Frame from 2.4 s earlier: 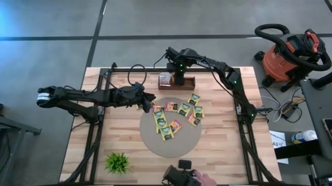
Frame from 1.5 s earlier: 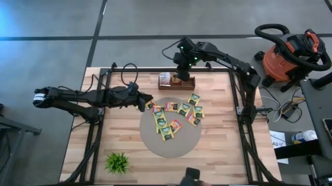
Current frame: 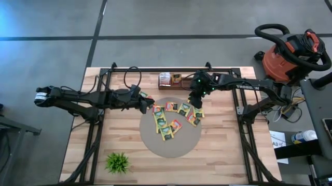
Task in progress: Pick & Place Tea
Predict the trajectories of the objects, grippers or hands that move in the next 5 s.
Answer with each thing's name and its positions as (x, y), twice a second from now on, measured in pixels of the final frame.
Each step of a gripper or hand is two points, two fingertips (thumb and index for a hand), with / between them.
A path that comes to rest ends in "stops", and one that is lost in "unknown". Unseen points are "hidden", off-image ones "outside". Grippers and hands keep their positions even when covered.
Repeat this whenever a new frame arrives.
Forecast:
robot's left gripper: (153, 100)/(154, 100) (153, 99)/(154, 100) (152, 93)/(153, 94) (151, 90)/(152, 91) (151, 90)/(152, 91) (151, 89)/(152, 91) (151, 89)/(152, 91) (150, 88)/(152, 89) (153, 91)/(154, 91) (156, 100)/(158, 100) (158, 102)/(159, 102)
robot's right gripper: (188, 99)/(189, 96) (188, 99)/(189, 96) (188, 99)/(189, 96) (189, 97)/(191, 95) (193, 105)/(195, 103) (194, 106)/(197, 105) (194, 108)/(196, 107) (195, 109)/(196, 107) (190, 108)/(190, 105) (190, 113)/(191, 111) (188, 112)/(189, 109)

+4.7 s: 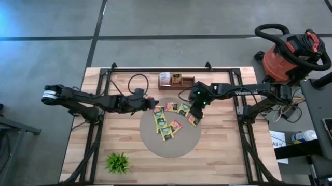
robot's left gripper: (157, 101)/(159, 101) (158, 102)/(159, 102) (158, 102)/(159, 102) (159, 109)/(161, 109) (169, 122)/(170, 123) (172, 111)/(173, 113) (168, 109)/(169, 111) (166, 109)/(167, 111) (168, 108)/(170, 110) stops
robot's right gripper: (189, 112)/(190, 110) (188, 111)/(189, 109) (188, 111)/(189, 109) (199, 118)/(200, 115) (203, 121)/(205, 119) (182, 112)/(183, 110) (175, 111)/(177, 109) (175, 106)/(179, 102) (175, 107)/(179, 104) (172, 104)/(174, 103) (173, 104)/(173, 104)

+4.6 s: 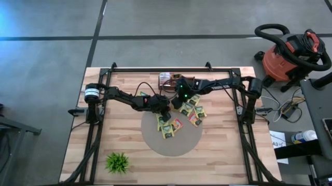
robot's left gripper: (169, 109)/(170, 110) (170, 108)/(172, 109) (171, 99)/(172, 101) (172, 99)/(173, 101) (171, 98)/(172, 100) (171, 99)/(172, 101) (170, 100)/(171, 102) (170, 100)/(171, 102) (172, 102)/(173, 104) (173, 103)/(174, 105) (174, 100)/(175, 102)
robot's right gripper: (173, 104)/(174, 103) (173, 104)/(173, 104) (177, 102)/(177, 102) (175, 101)/(175, 100) (179, 102)/(179, 102) stops

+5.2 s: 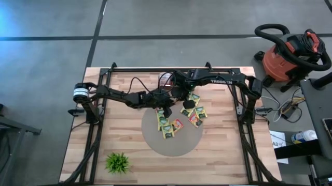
red tea packet: (175, 101) (175, 100) (176, 99) (177, 97) (177, 96) (177, 95) (178, 86) (176, 81) stops
operator's hand: outside outside outside outside outside outside outside outside (198, 185)/(200, 182) (196, 185)/(198, 182) (194, 183)/(196, 177)
robot's left gripper: (174, 101)/(175, 103) (174, 102)/(174, 102) (172, 102)/(172, 102) (175, 99)/(175, 99) (175, 98)/(175, 98) (175, 98)/(175, 98) (169, 99)/(171, 102) (165, 101)/(168, 104) (155, 101)/(158, 104) (149, 101)/(152, 103) (149, 101)/(151, 103)
robot's right gripper: (177, 101)/(177, 101) (177, 100)/(177, 100) (179, 97)/(178, 92) (183, 98)/(181, 92) (182, 97)/(180, 93) (182, 94)/(182, 94) (184, 87)/(184, 87) (183, 81)/(183, 81) (181, 79)/(181, 79) (181, 81)/(181, 81) (179, 80)/(179, 76)

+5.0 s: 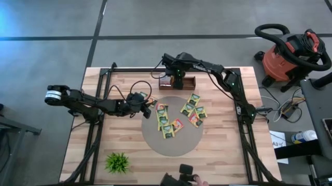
robot's left gripper: (149, 101)/(151, 103) (146, 99)/(149, 101) (144, 95)/(147, 96) (150, 98)/(153, 99) (147, 97)/(150, 99) (143, 99)/(146, 101) (144, 100)/(147, 102) (145, 100)/(148, 101) (145, 101)/(148, 102) (146, 101)/(149, 103) (149, 98)/(152, 99)
robot's right gripper: (179, 80)/(179, 76) (177, 76)/(179, 71) (186, 87)/(188, 83) (191, 96)/(193, 92) (181, 100)/(183, 97) (175, 101)/(177, 99) (169, 102)/(171, 99) (162, 101)/(164, 99) stops

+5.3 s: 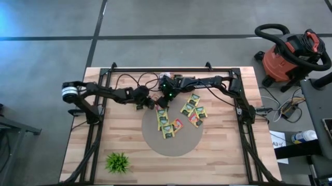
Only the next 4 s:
red tea packet: (154, 100) (154, 101) (154, 101) (154, 102) (157, 103) (160, 103) stops
red tea packet: (162, 108) (162, 109) (162, 110) (159, 107) (164, 106) (167, 106) (169, 105) (167, 105) (164, 108)
green and yellow tea packet: (162, 114) (162, 116) (162, 117) (156, 121) stops
robot's left gripper: (150, 100)/(153, 102) (151, 102)/(153, 103) (151, 103)/(154, 104) (152, 99)/(155, 100) (151, 93)/(153, 95) (160, 101)/(162, 103) (160, 100)/(162, 103) (160, 100)/(162, 102) (159, 100)/(159, 100)
robot's right gripper: (160, 104)/(162, 101) (160, 103)/(163, 101) (158, 105)/(159, 104) (156, 100)/(156, 100) (161, 101)/(161, 101) (164, 101)/(164, 101) (166, 102)/(166, 102) (165, 101)/(165, 101) (163, 100)/(163, 100)

